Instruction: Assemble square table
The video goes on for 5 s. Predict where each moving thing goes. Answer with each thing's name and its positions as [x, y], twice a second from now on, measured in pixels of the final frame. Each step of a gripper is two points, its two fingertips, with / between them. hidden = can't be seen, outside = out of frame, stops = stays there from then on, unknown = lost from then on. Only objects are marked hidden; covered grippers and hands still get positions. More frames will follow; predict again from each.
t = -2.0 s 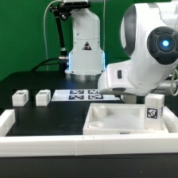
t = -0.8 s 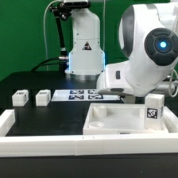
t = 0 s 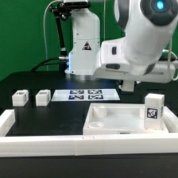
white table leg with tags: [127, 85] [124, 80] [122, 77] [122, 78] [119, 76] [114, 80] [107, 84] [102, 87] [95, 90] [95, 92] [96, 95]
gripper: [123, 85]/[133, 85] [117, 82]/[128, 82] [117, 75]/[129, 75] [116, 75]/[128, 74] [113, 70]/[125, 69] [106, 77]/[119, 76] [101, 76]/[114, 76] [90, 80]/[104, 80] [88, 83]/[102, 83] [85, 84]/[100, 84] [88, 86]/[103, 86]

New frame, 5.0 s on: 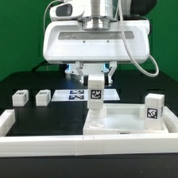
white table leg with tags: [96, 95] [95, 97] [98, 101] [99, 103] [100, 106] [100, 107] stops
gripper: [88, 86]/[103, 86] [87, 87]/[102, 88] [90, 93]/[105, 93] [90, 96]/[105, 97] [92, 99]/[107, 100] [89, 98]/[111, 100] [83, 98]/[116, 100] [84, 96]/[117, 98] [86, 93]/[119, 94] [83, 96]/[115, 95] [79, 98]/[112, 97]

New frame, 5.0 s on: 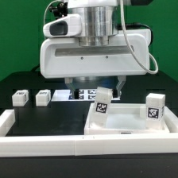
white table leg with tags: [102, 107] [95, 107] [94, 107] [95, 107] [97, 107] [101, 107] stops
white table leg with tags: [155, 112] [152, 112] [152, 112] [154, 111] [155, 111] [159, 108] stops
gripper: [79, 98]/[112, 97] [87, 99]/[101, 98] [87, 99]/[101, 99] [88, 98]/[102, 99] [93, 98]/[103, 101] [101, 98]/[107, 102] [106, 98]/[107, 102] [102, 96]/[113, 105] [94, 98]/[117, 104] [88, 100]/[119, 102] [87, 101]/[120, 100]

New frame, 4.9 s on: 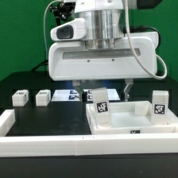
gripper: [87, 101]/[120, 100] [92, 101]/[114, 100] [95, 101]/[110, 100] [97, 101]/[111, 102] [99, 100]/[110, 103] [102, 100]/[108, 104] [97, 99]/[115, 105] [93, 100]/[122, 103] [89, 102]/[123, 102] [87, 103]/[120, 102] [96, 103]/[111, 102]

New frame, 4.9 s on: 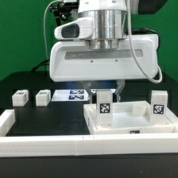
gripper: [96, 103]/[111, 102] [96, 103]/[111, 103] [96, 103]/[109, 104] [101, 101]/[109, 104] [98, 100]/[112, 106] [94, 100]/[120, 105] [92, 101]/[125, 103] [89, 102]/[122, 101] [98, 102]/[113, 101] [98, 101]/[113, 101] [98, 101]/[111, 103]

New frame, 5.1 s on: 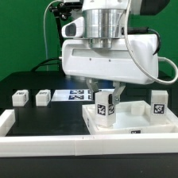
gripper: [99, 101]/[111, 103] [103, 100]/[110, 103] [98, 99]/[114, 105] [93, 100]/[121, 104] [90, 101]/[123, 103] [90, 102]/[119, 102] [97, 102]/[112, 102] [99, 101]/[113, 102] [100, 101]/[111, 104] [104, 100]/[109, 104] [103, 100]/[109, 105]

